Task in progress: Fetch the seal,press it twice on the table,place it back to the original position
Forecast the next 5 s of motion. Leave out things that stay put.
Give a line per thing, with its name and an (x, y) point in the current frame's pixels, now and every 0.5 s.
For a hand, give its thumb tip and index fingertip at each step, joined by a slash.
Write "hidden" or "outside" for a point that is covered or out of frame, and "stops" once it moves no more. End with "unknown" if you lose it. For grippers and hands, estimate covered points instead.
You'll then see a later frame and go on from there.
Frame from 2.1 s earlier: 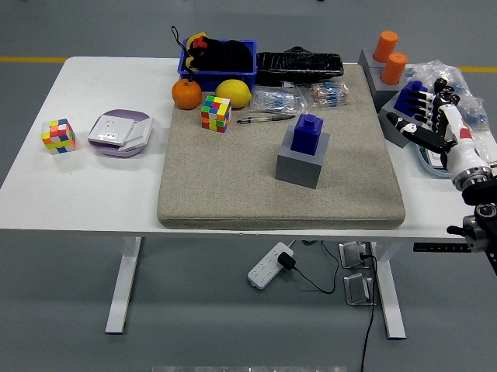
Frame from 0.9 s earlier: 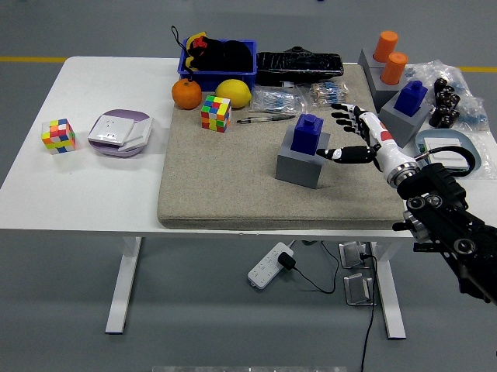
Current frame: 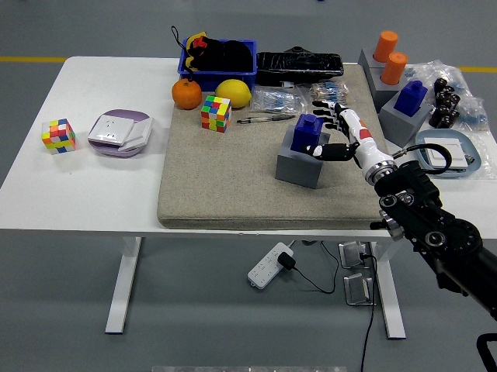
blue block seal: (307, 134) (307, 134) (306, 134) (304, 129) (313, 116) (358, 121) (365, 151) (363, 169) (362, 161) (356, 138) (330, 122)
robot hand: (304, 149)/(313, 103) (305, 150)/(308, 111) (306, 147)/(307, 112) (304, 142)/(305, 107) (313, 130)/(315, 92) (358, 134)/(363, 97) (364, 163)/(369, 129) (362, 180)/(367, 148) (361, 173)/(365, 140) (356, 151)/(359, 115) (331, 136)/(333, 98)

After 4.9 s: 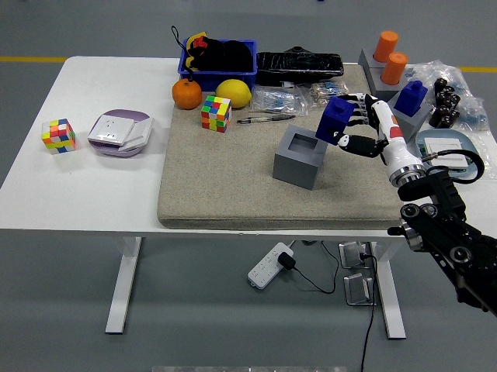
blue block seal: (335, 121) (312, 125) (306, 132) (305, 131) stops
robot hand: (335, 136)/(338, 97) (314, 139)/(315, 102) (308, 144)/(308, 108) (306, 144)/(306, 108) (305, 146)/(305, 111) (304, 149)/(304, 113) (302, 150)/(307, 110) (297, 147)/(313, 99) (310, 137)/(336, 91) (350, 126)/(382, 89) (396, 121)/(429, 88)

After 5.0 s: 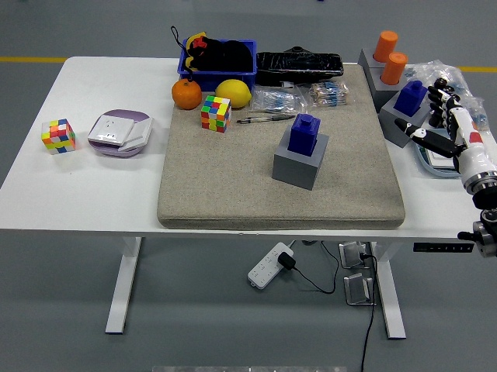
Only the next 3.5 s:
robot hand: (396, 121)/(429, 88) (407, 117)/(438, 86) (410, 119)/(440, 85) stops

